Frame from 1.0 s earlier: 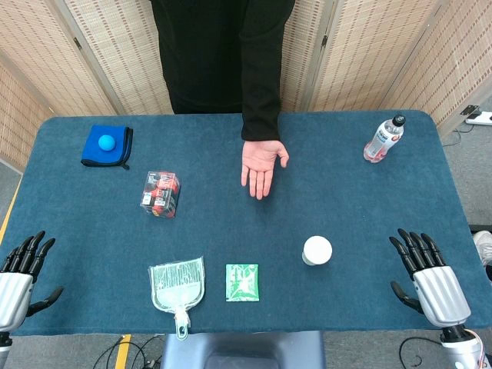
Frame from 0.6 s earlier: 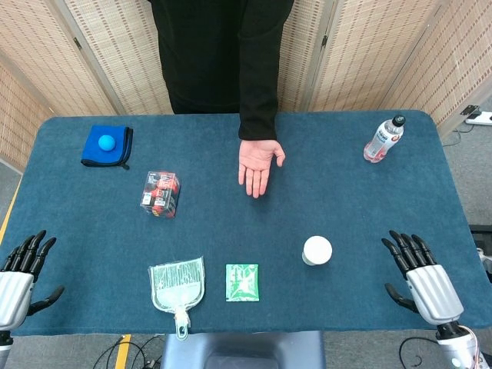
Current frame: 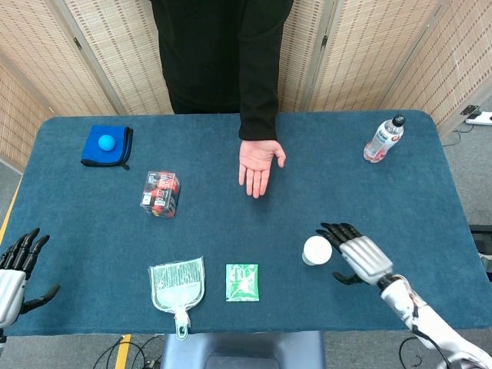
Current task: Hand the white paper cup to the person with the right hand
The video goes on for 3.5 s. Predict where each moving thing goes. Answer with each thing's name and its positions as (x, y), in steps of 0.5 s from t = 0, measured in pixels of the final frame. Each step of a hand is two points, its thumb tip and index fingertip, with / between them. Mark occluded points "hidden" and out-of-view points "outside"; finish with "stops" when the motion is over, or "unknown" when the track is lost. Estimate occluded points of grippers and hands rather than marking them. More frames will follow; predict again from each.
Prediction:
white paper cup: (317, 251) (317, 251) (320, 252) (282, 207) (262, 173) (258, 175) (263, 174) (265, 171)
left robot hand: (59, 286)/(48, 236) (53, 288)/(40, 238) (54, 288)/(43, 238) (53, 287)/(41, 235) (45, 282)/(30, 232) (45, 283)/(29, 232) (49, 285)/(35, 234) (56, 287)/(45, 237)
right robot hand: (334, 274)/(317, 231) (309, 270)/(292, 234) (311, 255)/(299, 237) (273, 211)/(262, 191) (250, 180)/(243, 159) (252, 192)/(237, 154) (296, 221)/(280, 179) (358, 265)/(351, 225)
person's hand: (281, 166)/(262, 194) (283, 168)/(263, 196) (286, 170)/(267, 198) (287, 173)/(267, 202) (280, 174)/(261, 204) (279, 173)/(262, 202) (277, 180)/(263, 200) (278, 181)/(264, 198)

